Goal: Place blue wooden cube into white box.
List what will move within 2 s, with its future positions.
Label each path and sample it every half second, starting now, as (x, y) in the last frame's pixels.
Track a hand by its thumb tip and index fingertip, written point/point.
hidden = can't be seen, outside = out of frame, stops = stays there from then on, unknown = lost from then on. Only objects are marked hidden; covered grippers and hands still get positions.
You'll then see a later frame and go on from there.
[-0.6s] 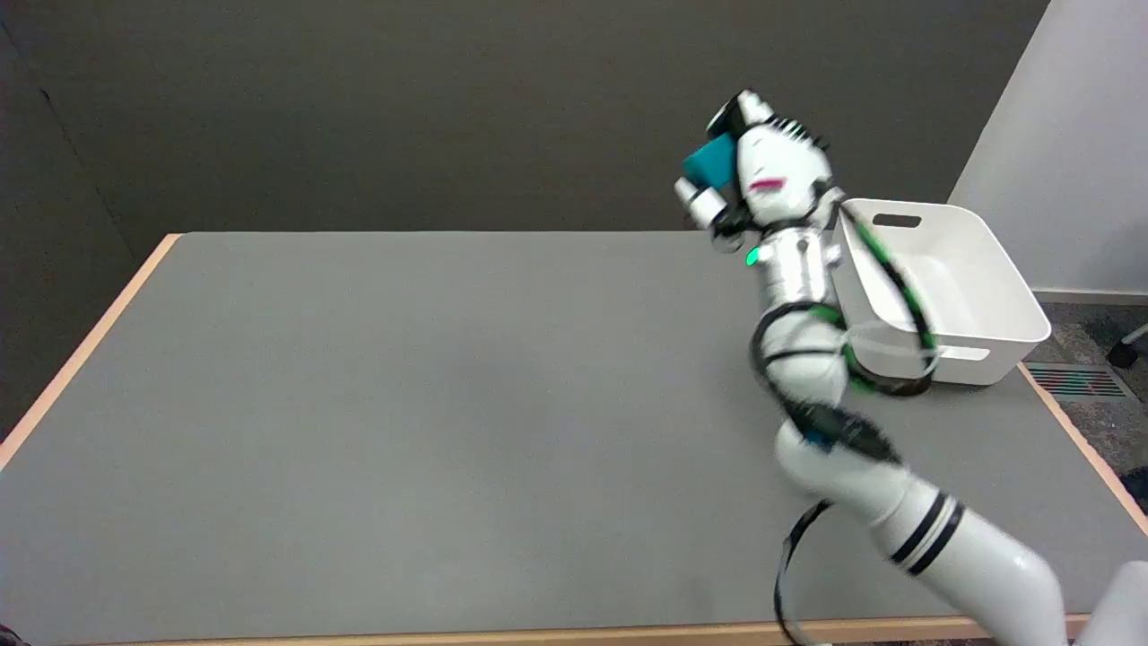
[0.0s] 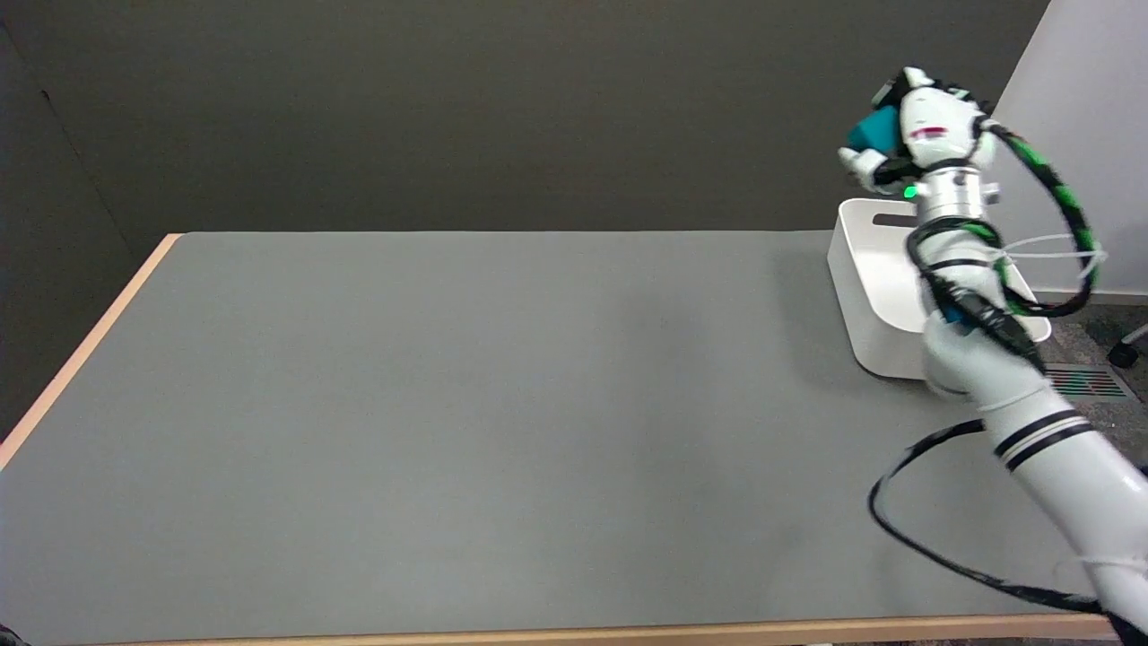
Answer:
blue wooden cube: (877, 135) (965, 188) (944, 238) (924, 290) (913, 332)
white robot hand: (845, 154)/(877, 102) (942, 208)/(968, 165) (918, 253)/(946, 215) (883, 254)/(937, 206) (859, 246)/(938, 188)

